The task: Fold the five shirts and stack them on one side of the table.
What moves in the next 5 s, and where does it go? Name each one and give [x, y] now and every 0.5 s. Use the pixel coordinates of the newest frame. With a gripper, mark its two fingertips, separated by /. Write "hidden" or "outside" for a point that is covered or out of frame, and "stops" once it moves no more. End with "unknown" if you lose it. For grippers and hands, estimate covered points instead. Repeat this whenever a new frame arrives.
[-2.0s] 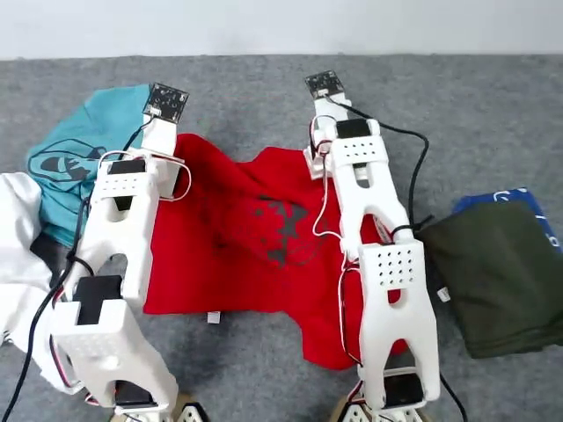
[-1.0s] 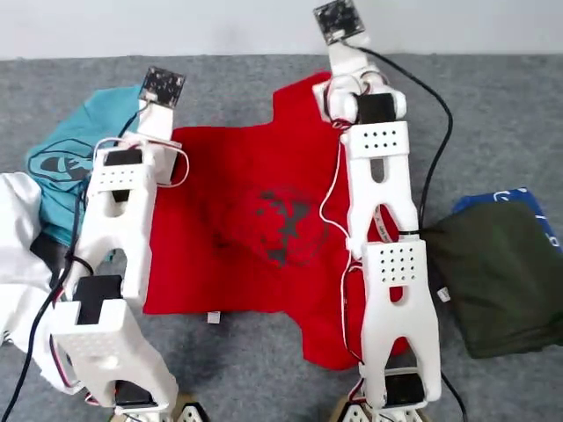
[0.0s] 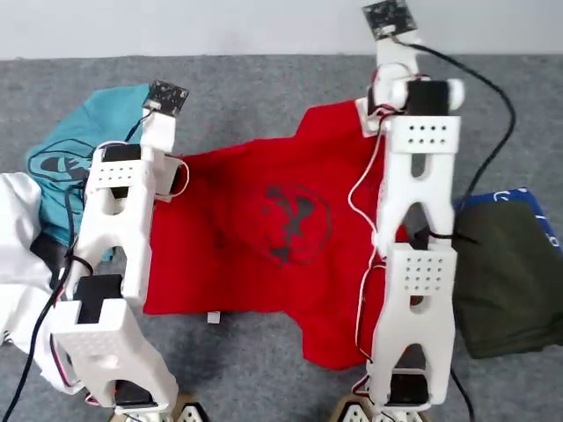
red t-shirt: [294, 232] [297, 240] [289, 261] [289, 269] [289, 273] [289, 275] [289, 276] [289, 277] [289, 278] [289, 276] [290, 272]
left gripper: [155, 198]/[161, 199] [142, 214]/[148, 212] [142, 236]/[149, 235] [142, 258]/[148, 256] [143, 280]/[149, 278] [144, 302]/[150, 299] [138, 314]/[148, 310] [124, 309]/[143, 303] [109, 305]/[137, 297] [103, 305]/[135, 297] [104, 308]/[136, 300]
right gripper: [380, 134]/[386, 134] [393, 145]/[399, 144] [398, 215]/[404, 214] [406, 264]/[413, 262] [406, 289]/[413, 286] [404, 308]/[411, 304] [401, 308]/[411, 303] [399, 279]/[414, 274] [398, 251]/[417, 245] [398, 235]/[419, 230] [399, 228]/[419, 224]

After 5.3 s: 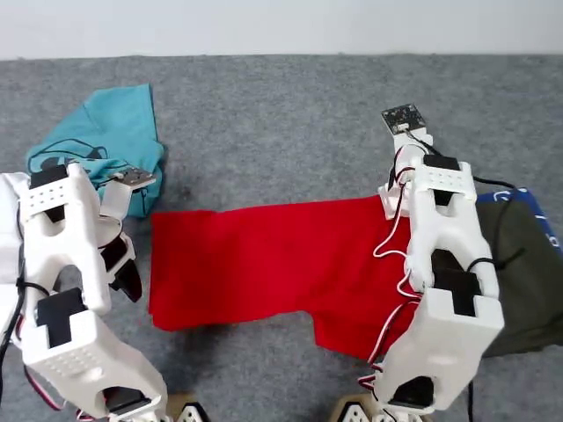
left gripper: [105, 310]/[137, 302] [132, 283]/[164, 281] [153, 279]/[183, 281] [162, 274]/[189, 280] [164, 244]/[190, 249] [165, 226]/[192, 231] [165, 229]/[191, 234] [165, 233]/[191, 238] [165, 242]/[192, 247] [165, 245]/[192, 252] [165, 246]/[192, 252]
right gripper: [400, 224]/[419, 220] [408, 229]/[428, 225] [407, 267]/[428, 261] [400, 314]/[418, 302] [400, 325]/[414, 309] [403, 326]/[412, 310] [407, 320]/[414, 306] [406, 310]/[411, 299] [389, 287]/[394, 279] [379, 278]/[385, 269] [378, 268]/[388, 255]

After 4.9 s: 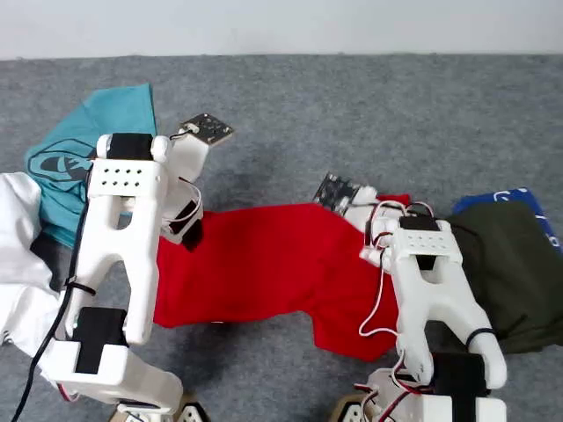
red t-shirt: [291, 268] [291, 268] [291, 268] [290, 264] [289, 263] [289, 263] [289, 263] [289, 263] [289, 263] [288, 261] [284, 257]
right gripper: [377, 267]/[386, 256] [382, 271]/[396, 253] [381, 337]/[387, 313] [372, 315]/[380, 299] [373, 319]/[381, 303] [378, 328]/[384, 308] [380, 331]/[385, 314] [381, 336]/[384, 324] [383, 329]/[385, 322] [386, 308]/[388, 301] [382, 281]/[383, 274]

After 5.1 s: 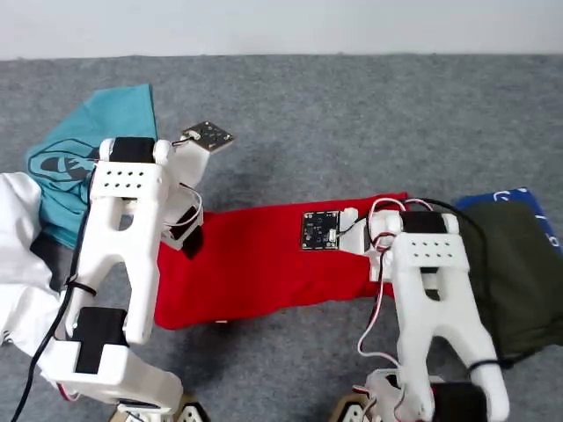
red t-shirt: [283, 257] [282, 256] [282, 256] [281, 256] [281, 256] [281, 256] [281, 256] [281, 256] [270, 257] [230, 258] [228, 258]
left gripper: [165, 252]/[192, 258] [165, 252]/[192, 258] [165, 252]/[192, 258] [160, 259]/[186, 264] [136, 251]/[169, 251] [135, 256]/[175, 253] [140, 262]/[180, 256] [147, 262]/[180, 258] [144, 261]/[166, 260] [108, 253]/[122, 249] [131, 244]/[145, 240]
right gripper: [381, 275]/[382, 268] [371, 269]/[372, 259] [362, 263]/[363, 251] [368, 248]/[381, 233] [374, 261]/[390, 250] [373, 269]/[390, 257] [374, 268]/[391, 256] [374, 268]/[391, 256] [374, 268]/[391, 256] [372, 268]/[391, 256] [362, 271]/[382, 257]

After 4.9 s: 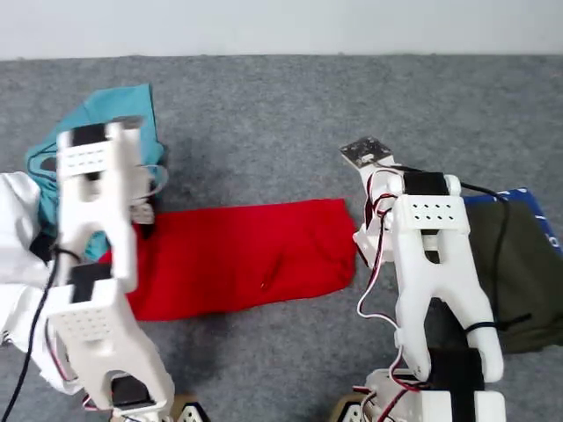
red t-shirt: [229, 258] [227, 259] [226, 261] [224, 262] [224, 262] [228, 261] [247, 257] [267, 253] [282, 250] [292, 248] [295, 248]
left gripper: [134, 242]/[148, 238] [121, 252]/[135, 248] [109, 262]/[123, 258] [99, 270]/[113, 266] [99, 270]/[113, 266] [112, 266]/[126, 263] [181, 244]/[193, 244] [250, 223]/[261, 226] [304, 215]/[313, 220] [335, 227]/[343, 232] [338, 228]/[351, 237]
right gripper: [370, 269]/[391, 256] [329, 278]/[346, 263] [288, 287]/[302, 271] [257, 292]/[269, 275] [265, 283]/[279, 268] [278, 276]/[294, 262] [312, 273]/[329, 262] [345, 271]/[365, 261] [379, 267]/[400, 261] [413, 262]/[435, 259] [442, 263]/[464, 264]

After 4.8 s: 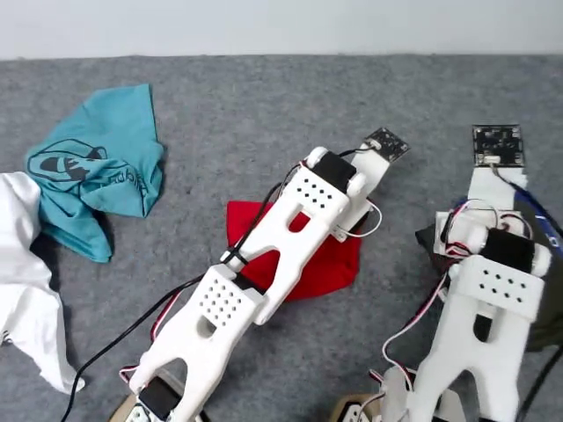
left gripper: [340, 228]/[347, 233] [337, 228]/[357, 244] [260, 200]/[295, 208] [190, 199]/[239, 203] [165, 222]/[214, 222] [168, 229]/[214, 230] stops
right gripper: [442, 263]/[464, 264] [442, 263]/[464, 264] [404, 262]/[425, 260] [338, 272]/[358, 264] [281, 258]/[300, 244] [279, 256]/[299, 240] [278, 258]/[298, 242] [278, 259]/[296, 244] [293, 270]/[311, 256] [309, 281]/[326, 267] [320, 291]/[337, 277]

